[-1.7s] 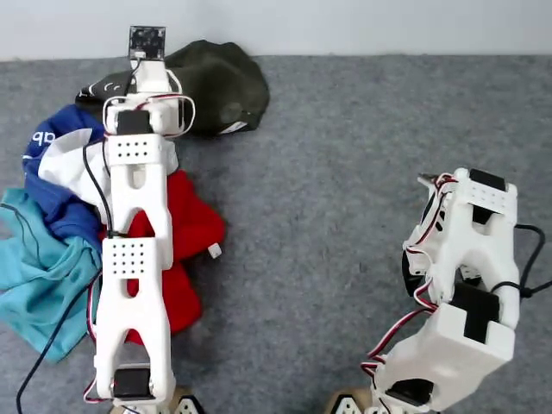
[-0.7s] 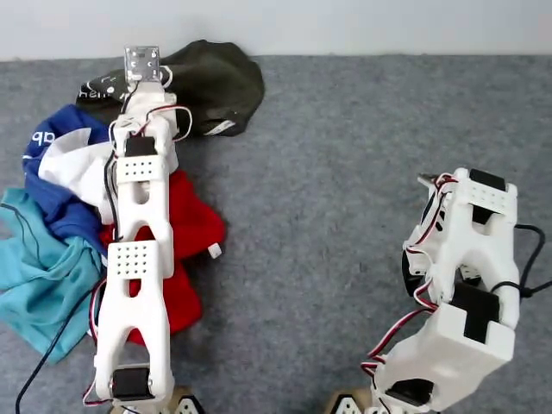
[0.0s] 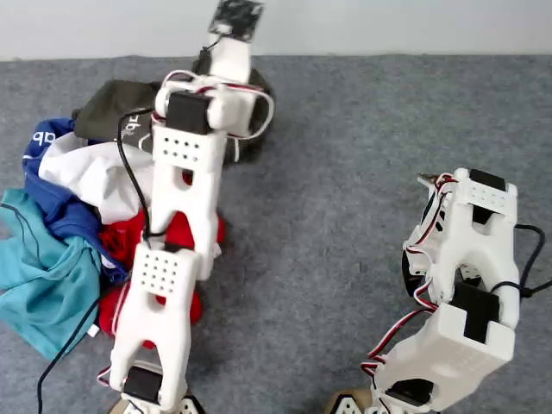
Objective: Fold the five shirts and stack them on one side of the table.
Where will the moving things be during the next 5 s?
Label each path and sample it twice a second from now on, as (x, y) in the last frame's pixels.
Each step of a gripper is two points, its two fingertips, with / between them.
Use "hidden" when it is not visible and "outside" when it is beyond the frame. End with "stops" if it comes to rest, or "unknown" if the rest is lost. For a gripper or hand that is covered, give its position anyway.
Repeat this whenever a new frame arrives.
dark olive printed shirt: (179, 114) (181, 115) (183, 117) (185, 118) (218, 126) (353, 186) (380, 208) (374, 218) (369, 228) stops
red shirt: (158, 254) (158, 254) (158, 254) (158, 254) (158, 254) (158, 254) (157, 256) (156, 257) (155, 258) (102, 251) (76, 240)
white shirt: (109, 173) (109, 173) (109, 173) (109, 173) (109, 173) (109, 173) (107, 172) (106, 171) (104, 171) (76, 162) (61, 153)
dark blue shirt: (72, 189) (72, 189) (72, 189) (72, 189) (72, 188) (72, 187) (71, 187) (70, 186) (69, 186) (53, 189) (33, 196)
turquoise shirt: (45, 276) (45, 276) (45, 276) (45, 276) (45, 276) (45, 276) (44, 276) (43, 276) (42, 276) (28, 293) (22, 306)
left gripper: (226, 97)/(210, 91) (221, 119)/(209, 115) (217, 141)/(207, 138) (212, 164)/(205, 161) (267, 144)/(260, 140) (370, 160)/(364, 155) (335, 190)/(329, 185) (264, 219)/(257, 216) (193, 249)/(185, 247) (108, 236)/(101, 237) (77, 194)/(69, 197)
right gripper: (414, 292)/(423, 294) (414, 292)/(423, 294) (414, 292)/(423, 294) (414, 292)/(423, 294) (415, 292)/(423, 294) (441, 304)/(449, 308) (448, 307)/(455, 311) (448, 307)/(455, 311) (448, 307)/(455, 311) (445, 305)/(453, 309) (441, 290)/(468, 299)

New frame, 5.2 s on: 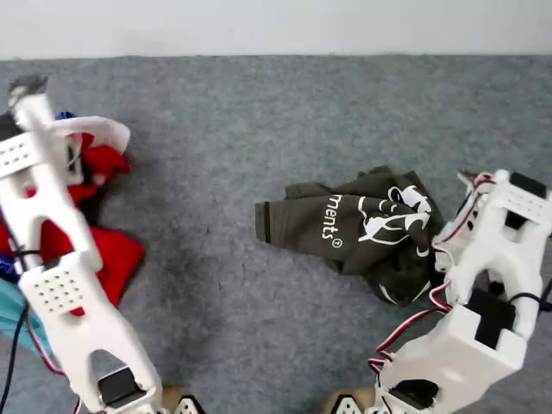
dark olive printed shirt: (367, 230) (367, 230) (367, 230) (367, 230) (367, 227) (338, 203) (289, 186) (277, 197) (277, 202) (279, 205) (286, 198)
left gripper: (79, 173)/(71, 175) (200, 177)/(186, 173) (288, 185)/(262, 170) (297, 193)/(284, 186) (305, 184)/(298, 180) (262, 114)/(255, 111) (204, 64)/(197, 62) (206, 94)/(199, 92) (210, 114)/(203, 112) (211, 127)/(204, 125) (211, 129)/(204, 128)
right gripper: (440, 281)/(479, 293) (449, 257)/(497, 281) (449, 257)/(497, 281) (449, 258)/(500, 278) (446, 262)/(500, 282) (438, 274)/(494, 288) (421, 276)/(478, 282) (387, 224)/(442, 226) (366, 217)/(407, 217) (350, 224)/(373, 223) (369, 189)/(380, 188)

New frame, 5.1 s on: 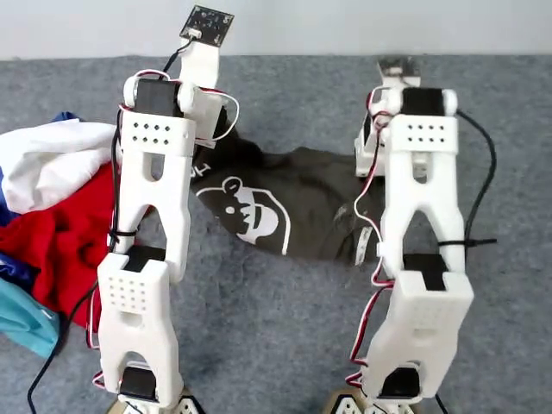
dark olive printed shirt: (287, 197) (285, 207) (292, 232) (293, 235) (300, 237) (300, 236) (305, 234) (303, 220) (298, 220) (309, 221) (323, 222)
left gripper: (211, 129)/(204, 128) (211, 129)/(204, 128) (210, 144)/(204, 141) (211, 168)/(197, 163) (237, 179)/(214, 167) (235, 176)/(225, 172) (235, 176)/(228, 173) (208, 157)/(201, 154) (183, 142)/(176, 140) (162, 132)/(155, 129) (142, 122)/(133, 120)
right gripper: (374, 179)/(383, 179) (367, 223)/(376, 222) (383, 283)/(393, 280) (386, 266)/(423, 254) (381, 259)/(416, 250) (384, 261)/(397, 258) (394, 220)/(402, 219) (397, 185)/(406, 183) (397, 198)/(407, 194) (441, 168)/(451, 166) (497, 125)/(507, 126)

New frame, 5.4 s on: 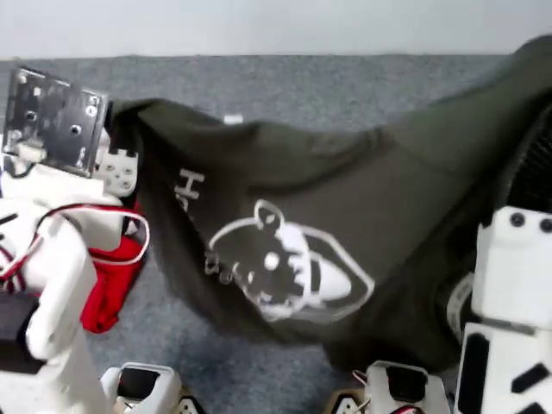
dark olive printed shirt: (335, 223) (352, 200) (342, 235) (317, 219) (313, 190) (310, 186) (311, 218) (313, 240) (314, 244) stops
left gripper: (126, 114)/(116, 112) (128, 126)/(117, 124) (110, 133)/(99, 129) (155, 128)/(147, 126) (166, 93)/(158, 91) (172, 92)/(165, 91) (174, 150)/(167, 148) (175, 213)/(168, 210) (173, 247)/(166, 245) (180, 255)/(173, 253) (181, 257)/(174, 254)
right gripper: (542, 91)/(550, 93) (542, 114)/(550, 116) (545, 134)/(550, 136) (477, 85)/(487, 85) (452, 48)/(461, 49) (430, 54)/(439, 55) (419, 125)/(427, 125) (413, 201)/(422, 199) (406, 260)/(416, 257) (408, 284)/(422, 280) (412, 287)/(450, 276)

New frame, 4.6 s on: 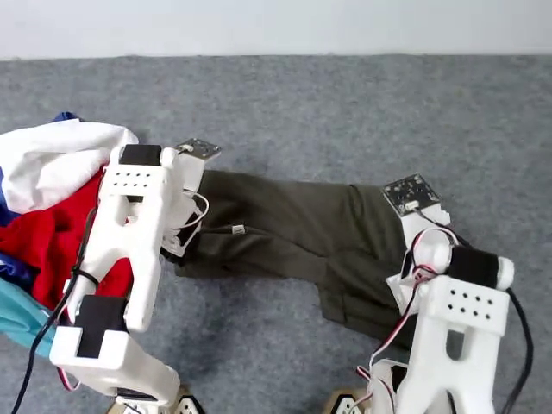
right gripper: (409, 289)/(423, 285) (411, 288)/(450, 278) (406, 296)/(448, 291) (409, 307)/(441, 303) (409, 309)/(424, 307) (417, 286)/(431, 284) (415, 292)/(442, 286) (411, 305)/(436, 300) (411, 310)/(423, 308) (416, 292)/(434, 288) (405, 287)/(442, 280)

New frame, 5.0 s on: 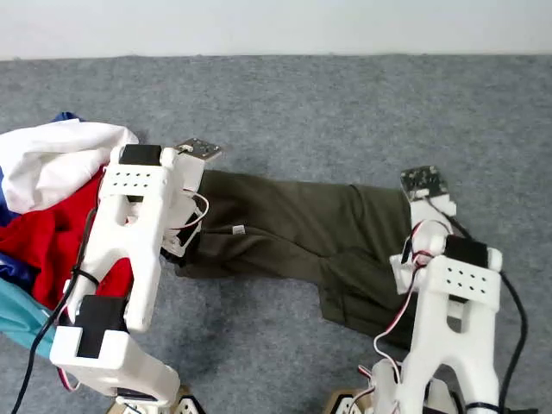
left gripper: (181, 257)/(174, 254) (181, 257)/(174, 254) (181, 257)/(174, 254) (182, 253)/(175, 251) (185, 230)/(178, 227) (195, 202)/(189, 199) (214, 246)/(205, 242) (224, 276)/(210, 267) (229, 262)/(214, 252) (229, 250)/(217, 242) (227, 248)/(218, 242)
right gripper: (405, 287)/(442, 280) (395, 303)/(427, 295) (394, 310)/(409, 306) (401, 287)/(409, 285) (428, 214)/(437, 212) (440, 169)/(450, 168) (433, 186)/(444, 184) (431, 192)/(442, 190) stops

